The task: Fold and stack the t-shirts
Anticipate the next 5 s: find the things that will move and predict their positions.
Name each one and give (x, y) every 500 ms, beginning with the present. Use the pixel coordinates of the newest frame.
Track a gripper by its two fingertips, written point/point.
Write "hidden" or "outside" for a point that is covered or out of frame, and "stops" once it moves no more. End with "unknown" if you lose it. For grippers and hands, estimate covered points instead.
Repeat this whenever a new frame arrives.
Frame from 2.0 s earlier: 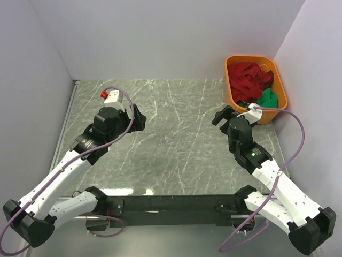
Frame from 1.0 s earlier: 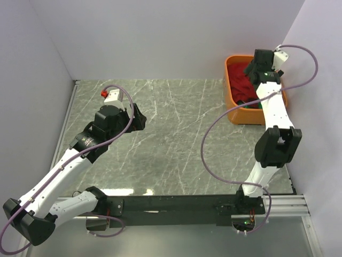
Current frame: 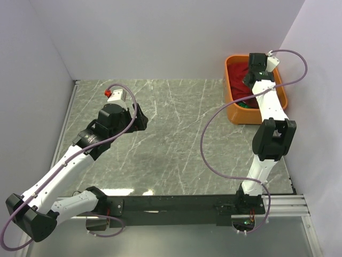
red t-shirt: (246, 81) (248, 78) (256, 67) (238, 68) (212, 91) (180, 83) (180, 99) (183, 123) (185, 134) stops
robot's left gripper: (129, 121)/(147, 119) (129, 119)/(147, 117) (129, 119)/(147, 117) (128, 119)/(146, 116) (125, 118)/(143, 114) (112, 115)/(130, 108) (110, 115)/(127, 107) (124, 142)/(135, 135) (136, 169)/(143, 164) (133, 173)/(140, 167) (139, 162)/(139, 162)
robot's right gripper: (252, 84)/(252, 84) (269, 49)/(269, 49) (281, 10)/(281, 10) outside outside (147, 26)/(147, 26) (182, 13)/(182, 13) (196, 103)/(205, 107) (205, 124)/(215, 128) (212, 130)/(222, 135) (213, 135)/(223, 139)

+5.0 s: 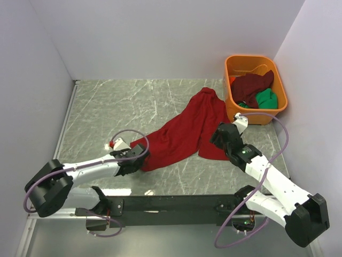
red t-shirt: (185, 134) (181, 132) (174, 134) (174, 134) (174, 133) (158, 124) (181, 120) (167, 128) (157, 78) (159, 76) (162, 106)
robot's left gripper: (139, 162)/(139, 162) (108, 143)/(108, 143) (103, 143)/(103, 143) (104, 143)/(104, 143) (104, 143)/(104, 143) (96, 123)/(96, 123) (66, 98)/(66, 98) (70, 75)/(70, 75) (82, 36)/(82, 36) (82, 66)/(82, 66) (102, 136)/(102, 136)
robot's right gripper: (213, 135)/(223, 140) (215, 137)/(227, 142) (210, 135)/(221, 140) (212, 133)/(220, 137) (213, 136)/(213, 136) (227, 98)/(227, 98) (273, 90)/(273, 90) (257, 71)/(257, 71) (218, 23)/(218, 23) (224, 57)/(224, 57) (214, 128)/(214, 128)

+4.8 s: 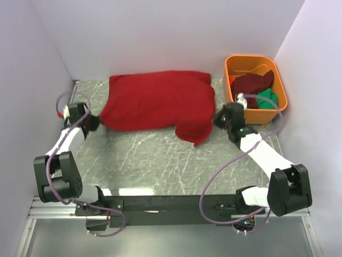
red t-shirt: (161, 102) (162, 111) (162, 120) (162, 123) (161, 123) (161, 123) (162, 123) (164, 123) (165, 121) (166, 117) (166, 114)
robot's left gripper: (100, 120)/(100, 120) (98, 140)/(98, 140) (98, 151)/(98, 150) (95, 164)/(100, 152) (97, 171)/(101, 160) (98, 170)/(100, 164) (100, 163)/(100, 163) (96, 160)/(96, 160) (101, 145)/(101, 145) (105, 132)/(105, 132) (101, 127)/(101, 127)
robot's right gripper: (213, 117)/(213, 117) (217, 134)/(217, 134) (222, 141)/(222, 141) (221, 144)/(221, 144) (221, 141)/(221, 141) (220, 140)/(221, 140) (221, 141)/(221, 141) (224, 144)/(224, 144) (222, 138)/(222, 138) (219, 123)/(219, 123) (220, 119)/(220, 119)

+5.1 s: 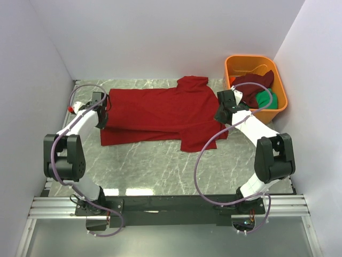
robot's left gripper: (101, 124)/(101, 124) (102, 118)/(102, 118) (97, 122)/(97, 122) (90, 131)/(90, 131) (89, 135)/(89, 135) (97, 128)/(97, 128) (101, 127)/(101, 127) (102, 125)/(102, 125) (99, 137)/(99, 137) (94, 144)/(94, 144) (97, 144)/(97, 144)
robot's right gripper: (220, 119)/(220, 119) (221, 118)/(221, 118) (224, 122)/(224, 122) (231, 129)/(231, 129) (232, 134)/(232, 134) (225, 127)/(225, 127) (222, 124)/(222, 124) (223, 123)/(223, 123) (228, 130)/(228, 130) (231, 139)/(231, 139) (230, 142)/(230, 142)

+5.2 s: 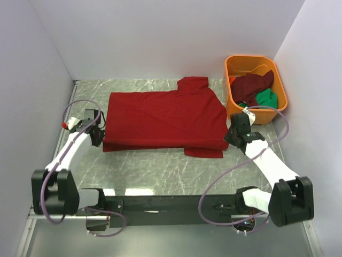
robot's left gripper: (99, 140)/(99, 140) (101, 131)/(101, 131) (103, 131)/(103, 131) (104, 127)/(104, 127) (98, 135)/(105, 122) (103, 153)/(109, 142) (107, 151)/(113, 140) (105, 148)/(107, 144) stops
robot's right gripper: (228, 138)/(228, 138) (225, 133)/(225, 133) (225, 132)/(225, 132) (227, 131)/(227, 131) (222, 124)/(233, 130) (218, 142)/(228, 147) (216, 155)/(225, 160) (219, 155)/(222, 156) (216, 137)/(216, 137) (208, 111)/(208, 111) (212, 100)/(212, 100)

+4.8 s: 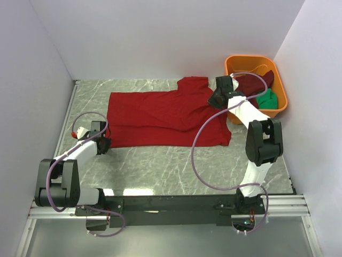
red t-shirt: (168, 115) (168, 115) (168, 115) (168, 115) (168, 115) (166, 117) (164, 120) (162, 129) (161, 134) stops
robot's left gripper: (107, 146)/(107, 146) (107, 146)/(107, 146) (107, 146)/(107, 146) (106, 149)/(110, 141) (107, 148)/(109, 144) (106, 146)/(106, 146) (96, 151)/(96, 151) (91, 156)/(91, 156) (87, 162)/(91, 147) (97, 134)/(105, 124) (101, 130)/(110, 121)
robot's right gripper: (211, 104)/(211, 104) (208, 100)/(213, 104) (214, 117)/(221, 122) (220, 136)/(228, 141) (221, 139)/(229, 144) (223, 141)/(226, 143) (226, 139)/(226, 139) (226, 150)/(226, 150) (222, 150)/(229, 154) (189, 131)/(194, 131) (179, 131)/(184, 132)

